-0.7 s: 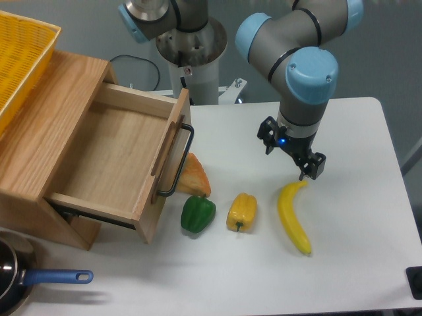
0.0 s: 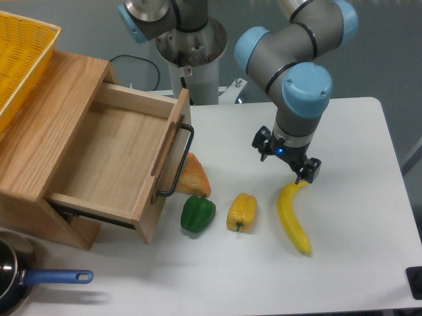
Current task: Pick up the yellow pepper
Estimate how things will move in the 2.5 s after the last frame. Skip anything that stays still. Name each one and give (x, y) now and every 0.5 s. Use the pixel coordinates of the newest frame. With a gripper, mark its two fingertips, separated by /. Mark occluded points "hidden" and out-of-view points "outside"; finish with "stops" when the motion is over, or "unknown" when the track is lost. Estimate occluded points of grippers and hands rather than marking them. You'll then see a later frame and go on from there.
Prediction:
gripper: (296, 180)/(264, 159) (287, 190)/(255, 173) (270, 209)/(237, 196) (265, 212)/(232, 199) (258, 214)/(227, 201) (252, 215)/(233, 207)

